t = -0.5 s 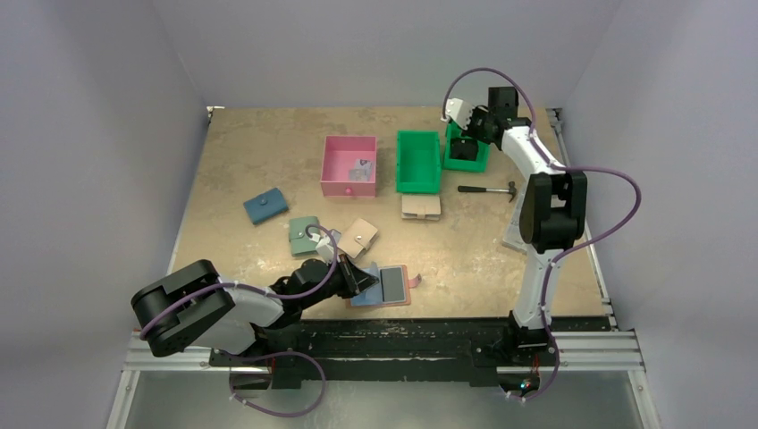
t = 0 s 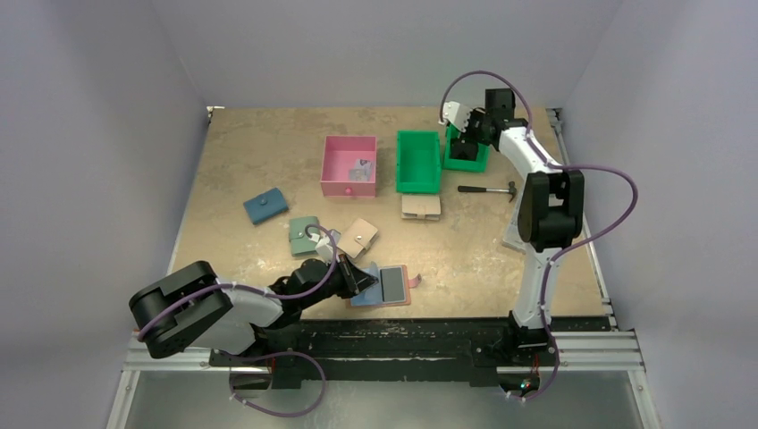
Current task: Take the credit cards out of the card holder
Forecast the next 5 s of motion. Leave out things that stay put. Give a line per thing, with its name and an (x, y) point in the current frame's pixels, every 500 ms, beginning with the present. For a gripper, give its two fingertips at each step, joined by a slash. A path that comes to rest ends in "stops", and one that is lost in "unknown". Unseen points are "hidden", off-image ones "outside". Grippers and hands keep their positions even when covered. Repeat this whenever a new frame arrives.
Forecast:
open pink and blue card holder: (380, 287) (380, 287) (380, 287) (380, 287) (388, 286) (405, 272) (410, 257) (414, 250) (413, 249) (396, 235) (321, 187)
left gripper: (378, 277)/(374, 282) (377, 277)/(374, 282) (377, 277)/(373, 282) (378, 277)/(375, 282) (390, 275)/(387, 280) (403, 261)/(399, 266) (410, 244)/(405, 249) (415, 237)/(411, 241) (414, 235)/(410, 239) (401, 219)/(396, 225) (326, 173)/(322, 177)
right gripper: (459, 142)/(464, 148) (456, 143)/(464, 153) (453, 144)/(463, 159) (449, 196)/(446, 221) (447, 219)/(443, 245) (450, 219)/(445, 245) (452, 218)/(447, 244) (455, 214)/(448, 240) stops

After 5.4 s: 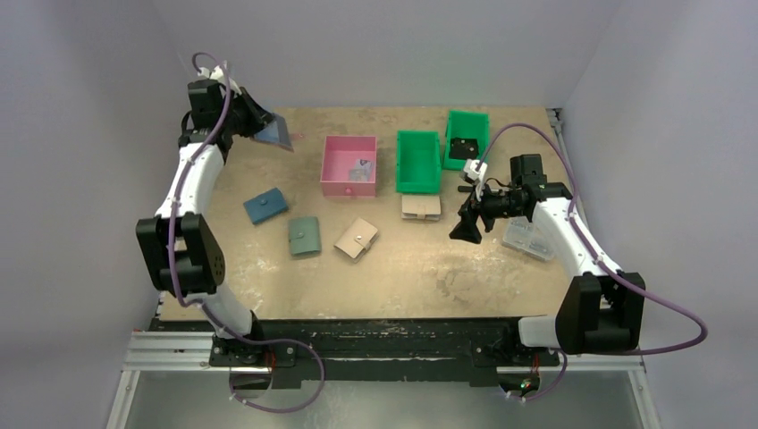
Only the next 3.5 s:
open pink and blue card holder: (272, 132) (281, 142) (276, 152) (271, 162) stops
left gripper: (274, 117)/(270, 122) (277, 132)/(270, 140) (273, 144)/(261, 159) (269, 155)/(252, 177) (285, 163)/(268, 186) (298, 177)/(277, 200) (304, 187)/(284, 209) (306, 191)/(283, 213)
right gripper: (457, 213)/(449, 237) (463, 207)/(459, 231) (478, 192)/(484, 216) (492, 177)/(510, 201) (505, 146)/(517, 173) stops

